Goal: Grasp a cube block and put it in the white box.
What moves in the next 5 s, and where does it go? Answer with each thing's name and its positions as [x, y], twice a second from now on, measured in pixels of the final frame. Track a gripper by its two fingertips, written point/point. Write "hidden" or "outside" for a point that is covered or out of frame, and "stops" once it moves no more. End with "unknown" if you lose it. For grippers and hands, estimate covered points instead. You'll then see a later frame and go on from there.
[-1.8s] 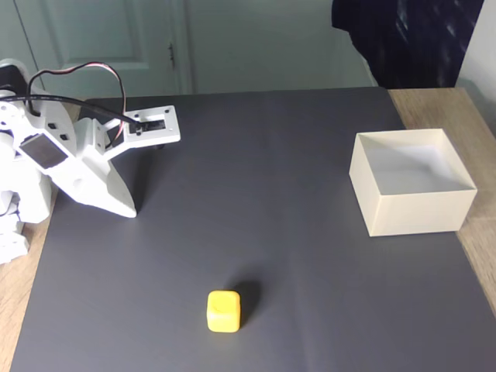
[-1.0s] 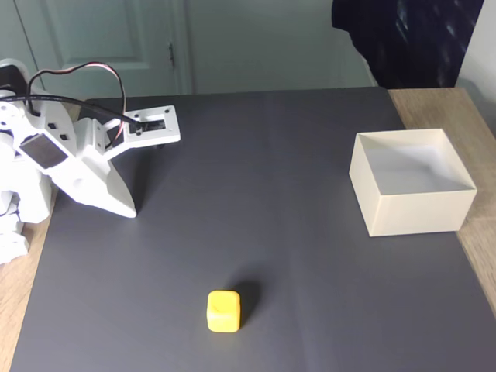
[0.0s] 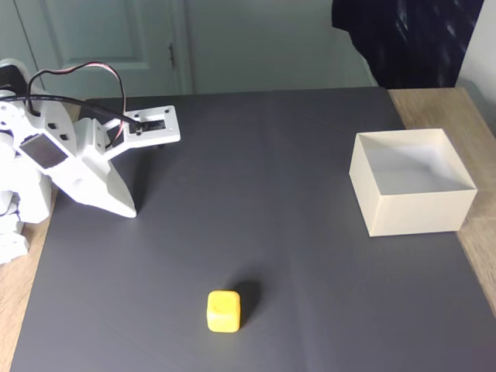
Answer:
yellow cube: [223, 312] [223, 312] [223, 312] [223, 312] [223, 312] [223, 312] [223, 312] [223, 312] [223, 312] [223, 312] [215, 284]
gripper: [141, 211]/[141, 211] [141, 211]/[141, 211] [141, 218]/[141, 217] [141, 216]/[141, 216] [146, 210]/[146, 209] [165, 196]/[172, 188] [168, 249]/[190, 234] [188, 296]/[218, 280] [206, 311]/[245, 292] [206, 325]/[251, 305] [211, 346]/[252, 330]

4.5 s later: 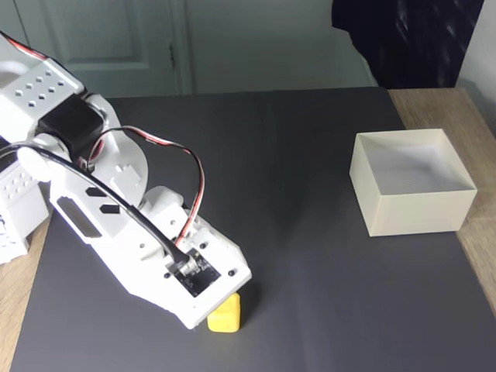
yellow cube: [223, 312] [215, 284] [207, 256] [199, 228] [148, 223] [131, 220] [137, 218] [142, 216] stops
gripper: [206, 325]/[251, 305] [211, 346]/[252, 330] [220, 340]/[248, 328] [223, 332]/[224, 331] [235, 302]/[235, 302] [211, 210]/[212, 208] [162, 188]/[166, 183] [153, 189]/[165, 174] [143, 199]/[168, 174] [140, 217]/[186, 183] [146, 220]/[172, 201]

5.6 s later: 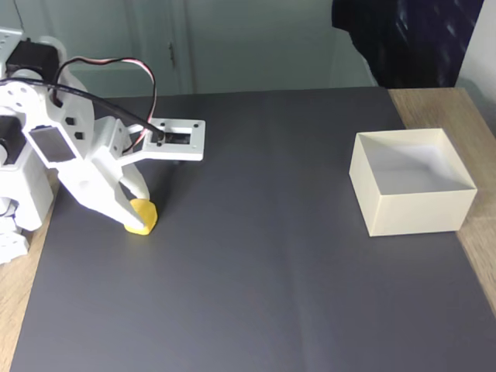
yellow cube: [140, 216] [139, 217] [143, 215] [186, 179] [269, 110] [338, 96] [402, 97] [412, 127] [407, 152] [403, 173] [398, 195]
gripper: [139, 230]/[162, 214] [137, 242]/[162, 225] [148, 237]/[162, 227] [186, 204]/[198, 191] [287, 114]/[295, 96] [375, 84]/[383, 65] [447, 99]/[454, 80] [449, 137]/[457, 119] [463, 154]/[473, 134] [469, 149]/[483, 120] [431, 111]/[431, 110]

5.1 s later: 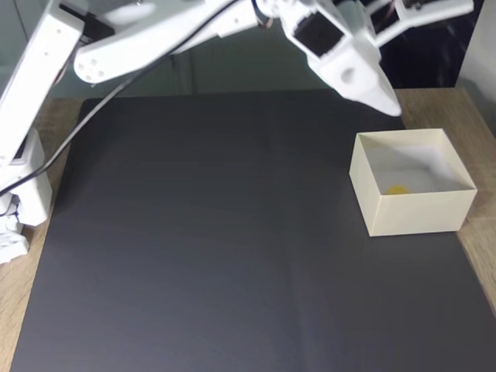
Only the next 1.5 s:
gripper: [422, 98]/[422, 98] [374, 24]/[374, 24] outside [240, 15]/[240, 15]

